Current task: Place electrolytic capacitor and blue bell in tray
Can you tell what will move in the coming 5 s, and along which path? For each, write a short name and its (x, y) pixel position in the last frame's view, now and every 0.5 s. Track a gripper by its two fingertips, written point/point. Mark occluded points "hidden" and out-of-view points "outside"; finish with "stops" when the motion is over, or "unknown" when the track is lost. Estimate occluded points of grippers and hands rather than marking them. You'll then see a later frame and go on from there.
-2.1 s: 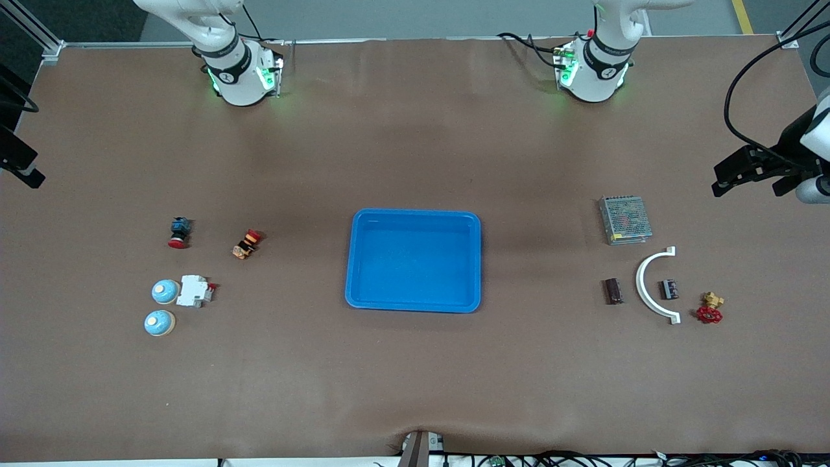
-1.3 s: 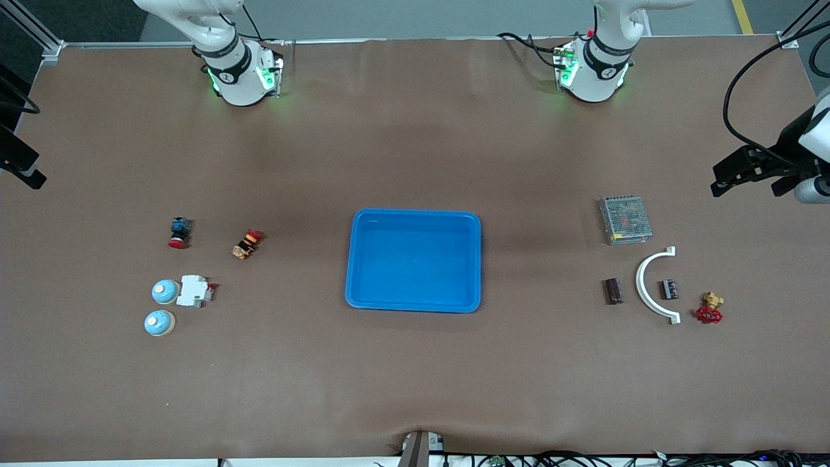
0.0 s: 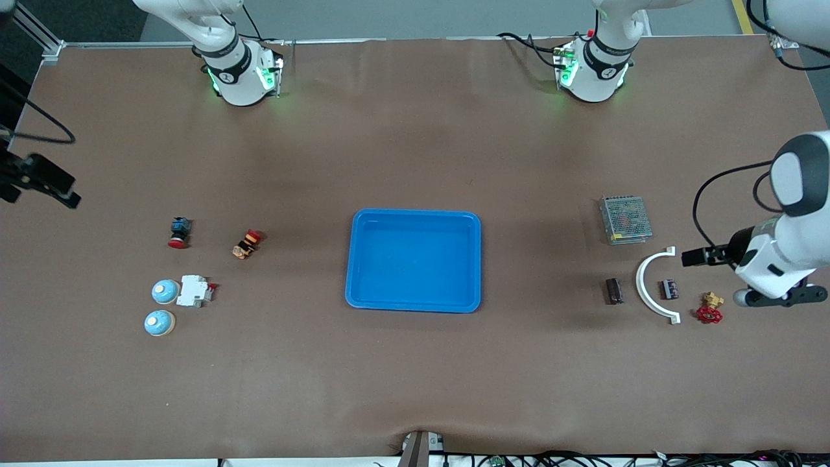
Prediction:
black capacitor with grey stripe: (669, 288) (669, 288) (669, 288) (669, 288) (669, 288) (669, 288) (669, 288) (669, 290) (669, 294) (657, 296) (598, 289)
robot's left gripper: (685, 263)/(729, 258) (675, 286)/(715, 282) (662, 295)/(698, 291) (663, 295)/(698, 290) (660, 295)/(695, 290) (658, 294)/(692, 289) (658, 294)/(687, 290) (665, 293)/(677, 292) (670, 299)/(683, 297) (656, 301)/(669, 298) (598, 284)/(611, 278)
robot's right gripper: (21, 200)/(77, 205) (96, 255)/(139, 260) (112, 288)/(152, 289) (127, 293)/(163, 293) (132, 297)/(167, 296) (139, 300)/(173, 298) (140, 299)/(174, 298) (141, 299)/(175, 298) (145, 296)/(177, 295) (149, 297)/(173, 296) (144, 295)/(167, 293)

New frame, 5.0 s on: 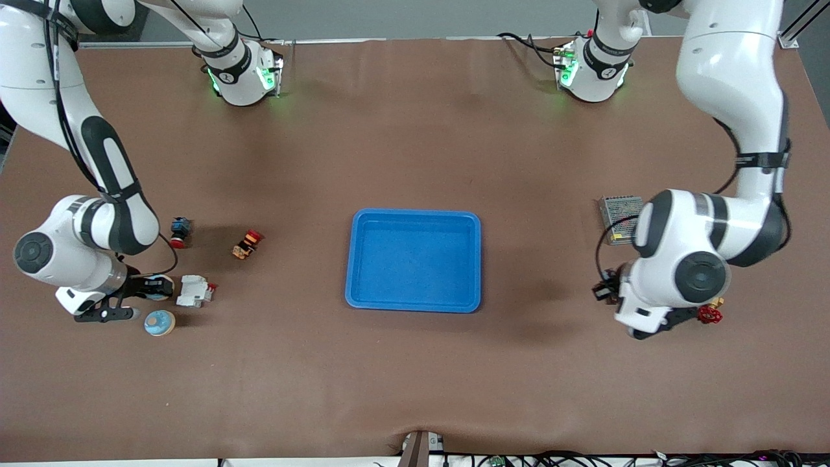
blue bell: (160, 287) (150, 291) (172, 291) (201, 293) (238, 283) (294, 264) (339, 249) (357, 245) (375, 240) (383, 240) (385, 239)
black capacitor with grey stripe: (603, 291) (530, 274) (481, 263) (448, 258) (433, 256) (429, 254) (430, 252) (434, 248) (439, 244) stops
robot's left gripper: (603, 285)/(616, 279) (538, 268)/(550, 260) (490, 255)/(500, 247) (455, 252)/(464, 243) (441, 252)/(449, 244) (439, 249)/(447, 240) (435, 252)/(450, 236) (467, 265)/(496, 241) (574, 294)/(609, 274) (598, 294)/(636, 284) (596, 297)/(631, 291)
robot's right gripper: (145, 295)/(169, 293) (133, 299)/(156, 297) (158, 299)/(178, 300) (186, 302)/(207, 304) (222, 290)/(243, 295) (278, 268)/(298, 275) (334, 247)/(353, 256) (364, 232)/(383, 242) (367, 237)/(385, 247) stops

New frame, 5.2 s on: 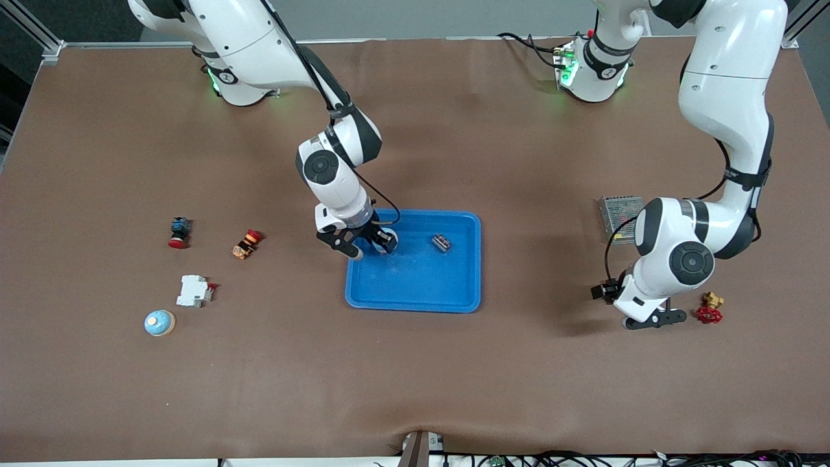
dark brown capacitor: (613, 291) (613, 291) (612, 290) (609, 290) (606, 289) (606, 289) (592, 293) (564, 295) (508, 291) (456, 286) (438, 284)
robot's left gripper: (599, 295)/(634, 289) (603, 290)/(638, 284) (596, 289)/(629, 283) (595, 289)/(628, 284) (607, 290)/(619, 287) (607, 291)/(619, 289) (607, 293)/(619, 290) (566, 291)/(576, 282) (505, 288)/(513, 278) (457, 287)/(464, 277) (438, 285)/(446, 276)
robot's right gripper: (373, 241)/(390, 250) (374, 240)/(391, 248) (367, 238)/(392, 251) (370, 238)/(396, 252) (333, 247)/(364, 260) (256, 281)/(290, 292) (185, 312)/(222, 316) (155, 320)/(192, 319) (138, 323)/(175, 321) (133, 330)/(170, 327) (134, 329)/(171, 327)

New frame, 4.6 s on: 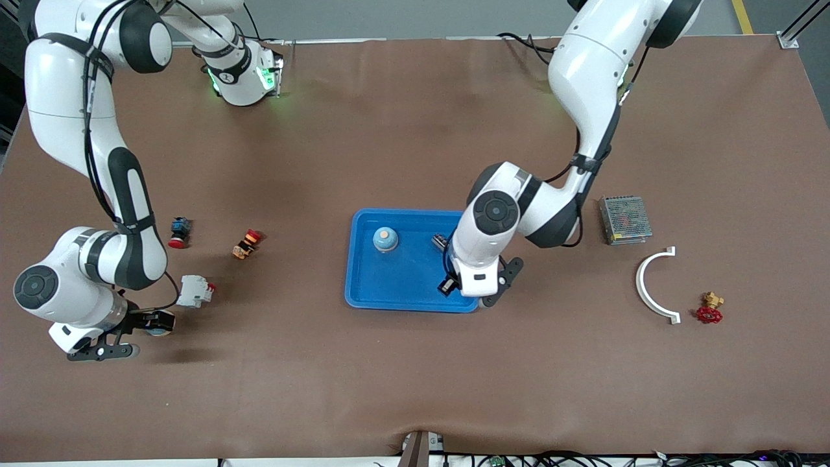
blue bell: (158, 323) (158, 323) (158, 323) (157, 322) (156, 321) (170, 319) (237, 306) (312, 290) (363, 285) (378, 275) (385, 269)
robot's left gripper: (449, 286)/(456, 277) (438, 285)/(445, 276) (437, 285)/(445, 276) (439, 285)/(446, 276) (439, 285)/(446, 276) (434, 294)/(451, 273) (451, 303)/(476, 278) (537, 303)/(569, 278) (697, 270)/(738, 258) (738, 216)/(787, 215) (685, 188)/(736, 191)
robot's right gripper: (131, 331)/(168, 328) (135, 329)/(171, 326) (139, 328)/(175, 326) (141, 330)/(168, 325) (142, 327)/(167, 322) (149, 324)/(175, 320) (222, 312)/(249, 317) (296, 291)/(320, 303) (349, 281)/(371, 295) (365, 271)/(385, 284) (371, 262)/(391, 274)

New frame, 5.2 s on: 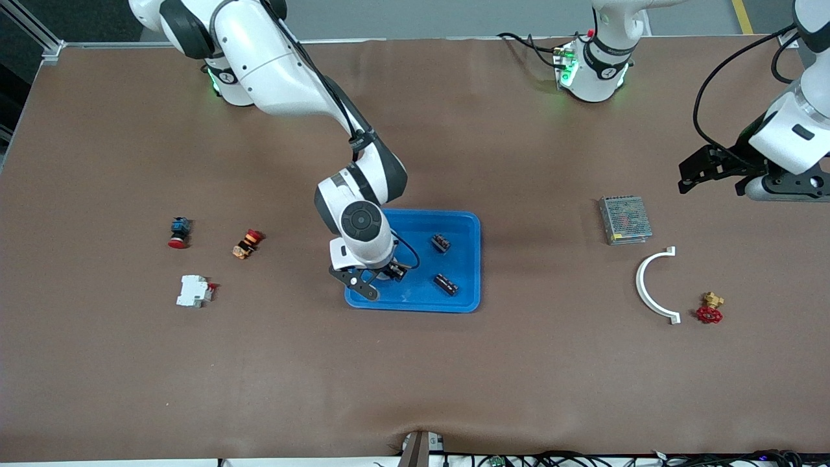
robot's left gripper: (682, 190)/(734, 192) (684, 192)/(736, 194) (683, 197)/(735, 198) (694, 198)/(745, 197) (704, 198)/(756, 198) (705, 197)/(758, 197) (716, 201)/(771, 201) (716, 208)/(771, 208) (717, 208)/(771, 208) (714, 204)/(769, 204) (713, 202)/(768, 202)
robot's right gripper: (373, 262)/(393, 275) (374, 265)/(393, 277) (373, 266)/(393, 278) (373, 266)/(393, 278) (370, 259)/(398, 276) (373, 257)/(401, 274) (361, 253)/(392, 270) (281, 286)/(317, 297) (194, 308)/(232, 311) (122, 310)/(163, 308) (59, 276)/(106, 273)

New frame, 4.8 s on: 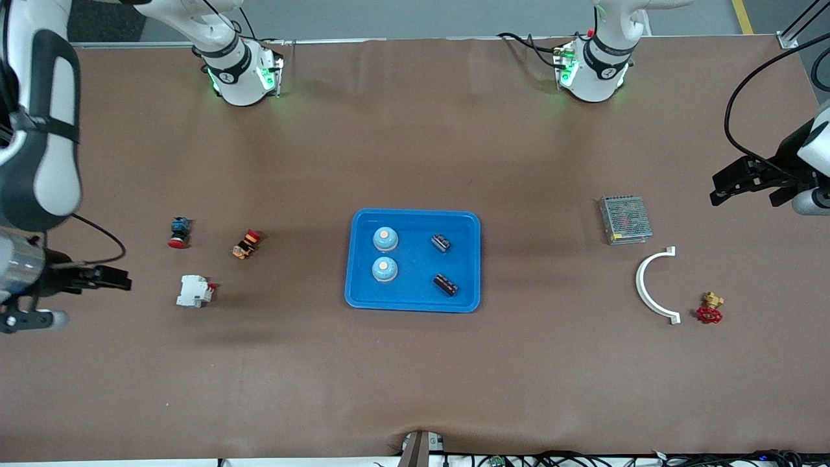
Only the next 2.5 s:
robot's right gripper: (83, 289)/(128, 286) (32, 253)/(82, 250) (34, 218)/(86, 218) (21, 191)/(73, 193) (34, 171)/(86, 174) (29, 167)/(81, 170)

